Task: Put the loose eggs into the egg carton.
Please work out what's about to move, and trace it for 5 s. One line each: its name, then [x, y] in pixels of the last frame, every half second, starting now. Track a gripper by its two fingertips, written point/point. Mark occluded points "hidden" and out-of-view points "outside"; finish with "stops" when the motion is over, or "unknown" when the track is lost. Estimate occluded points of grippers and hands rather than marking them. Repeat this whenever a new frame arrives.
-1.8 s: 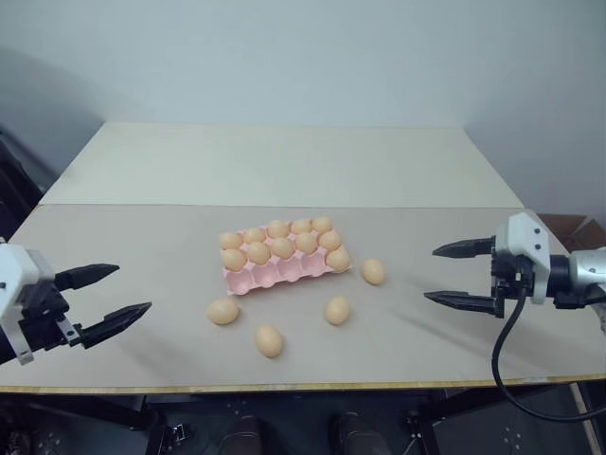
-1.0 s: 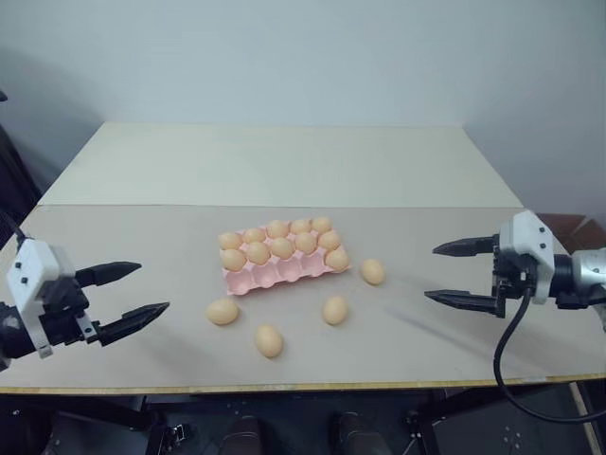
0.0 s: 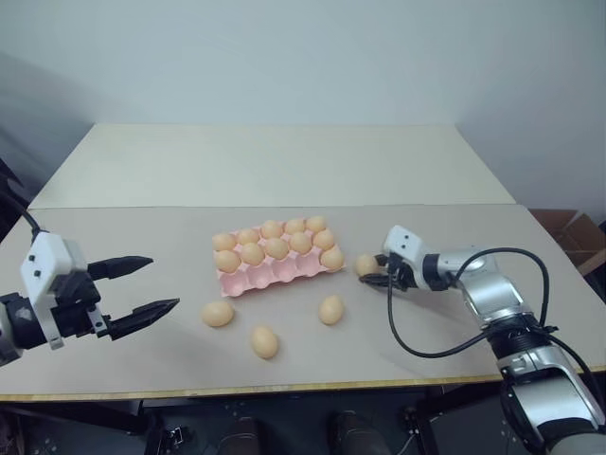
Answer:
brown egg: [366, 267] [332, 257] [307, 262] [310, 263] stops
brown egg: [332, 310] [332, 310] [332, 310] [332, 310] [332, 310] [332, 310] [321, 290] [292, 265] stops
left gripper: [153, 260]/[180, 300] [153, 257]/[180, 297] [153, 255]/[181, 296] [150, 256]/[177, 295] [149, 257]/[175, 296] [154, 259]/[178, 299] [152, 261]/[178, 302] [146, 263]/[173, 304] [146, 264]/[172, 305] [143, 266]/[169, 307] [140, 268]/[164, 309]
right gripper: [371, 258]/[359, 279] [336, 248]/[326, 270] [313, 237]/[305, 272] [381, 254]/[374, 294] [400, 268]/[395, 312] [346, 285]/[344, 325] [320, 274]/[317, 306] [294, 249]/[287, 278] [313, 225]/[303, 263] [357, 241]/[350, 285] [404, 267]/[402, 314]

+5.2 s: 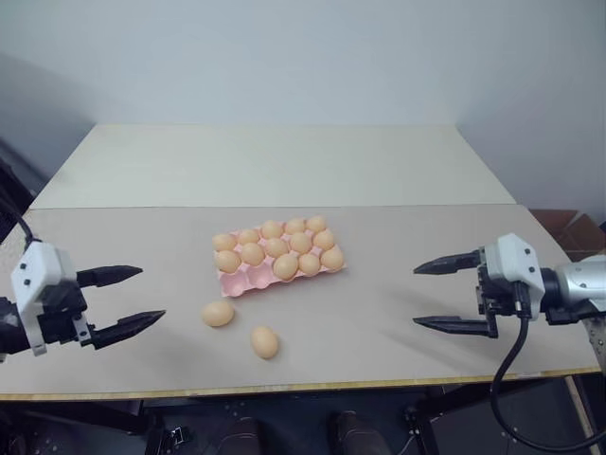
brown egg: [221, 312] [221, 312] [217, 310] [208, 301] [233, 289] [259, 276] [264, 274] stops
brown egg: [268, 341] [268, 341] [268, 341] [268, 341] [268, 341] [268, 341] [268, 341] [268, 341] [268, 341] [268, 341] [265, 311]
left gripper: [143, 270]/[166, 311] [197, 286]/[212, 325] [215, 296]/[228, 323] [198, 291]/[212, 312] [194, 272]/[210, 300] [189, 252]/[208, 288] [142, 261]/[166, 299] [163, 268]/[186, 309] [244, 282]/[253, 329] [280, 318]/[278, 363] [278, 297]/[280, 325]

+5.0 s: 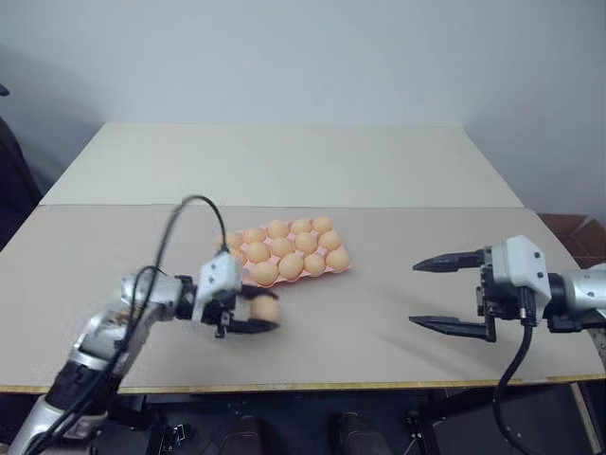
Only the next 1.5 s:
brown egg: [265, 311] [230, 269] [236, 281] [236, 281]
left gripper: [278, 297]/[280, 325] [238, 256]/[246, 279] [227, 244]/[243, 279] [143, 265]/[169, 303]

